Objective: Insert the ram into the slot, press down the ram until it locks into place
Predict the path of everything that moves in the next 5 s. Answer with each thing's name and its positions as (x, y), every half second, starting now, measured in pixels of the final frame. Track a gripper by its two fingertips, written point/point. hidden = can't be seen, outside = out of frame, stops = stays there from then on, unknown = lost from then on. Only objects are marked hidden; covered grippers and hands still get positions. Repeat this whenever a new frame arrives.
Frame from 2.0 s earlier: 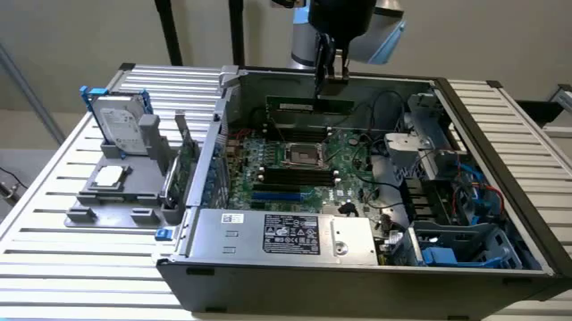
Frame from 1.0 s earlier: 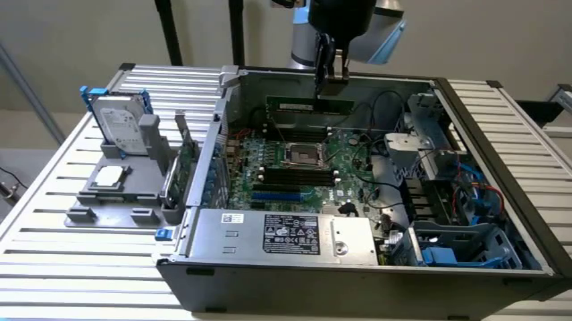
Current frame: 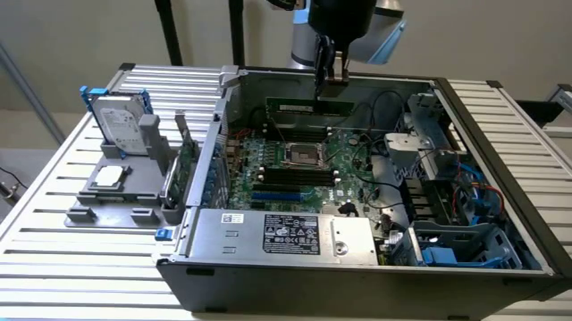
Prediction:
green RAM stick: (310, 107) (309, 113) (308, 118) (308, 124) (309, 129) (309, 135) (309, 140) (309, 145) (309, 150) (308, 154) (306, 158)
black robot gripper: (316, 102)/(316, 99) (316, 108)/(316, 106) (315, 114)/(315, 111) (315, 119)/(315, 117) (315, 125)/(315, 122) (316, 130)/(316, 128) (316, 136)/(316, 133) (316, 141)/(316, 139) (316, 147)/(316, 144) (314, 152)/(314, 149) (312, 156)/(312, 153)

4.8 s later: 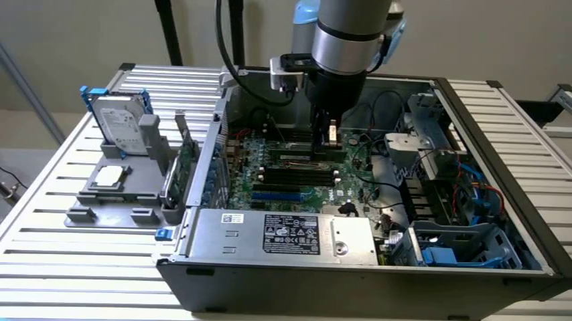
green RAM stick: (307, 157) (305, 161) (303, 164) (302, 167) (302, 168) (301, 170) stops
black robot gripper: (313, 154)/(313, 152) (311, 159)/(311, 156) (309, 162)/(309, 160) (308, 165)/(308, 162) (308, 167)/(308, 164) (307, 168)/(307, 165) stops

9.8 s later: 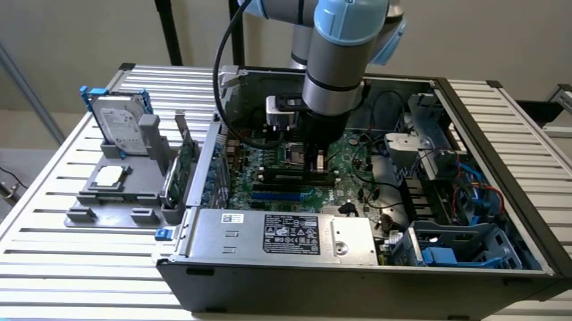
black robot gripper: (305, 177)/(305, 173) (305, 174)/(305, 166) (304, 171)/(305, 162) (303, 168)/(304, 161) (302, 166)/(303, 160) (301, 164)/(302, 160) (301, 163)/(301, 160) (301, 164)/(301, 161) (300, 166)/(300, 163) stops

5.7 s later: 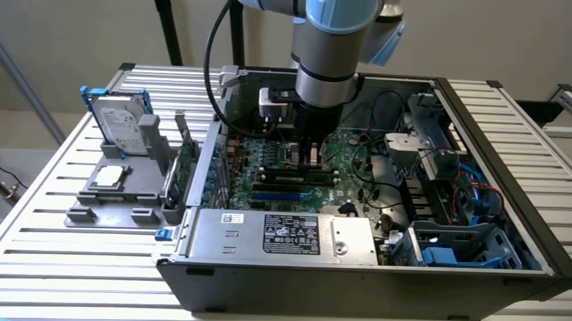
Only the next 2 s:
black robot gripper: (299, 172)/(299, 169) (301, 169)/(301, 166) (302, 166)/(302, 163) (304, 162)/(304, 160) (305, 160)/(305, 158)

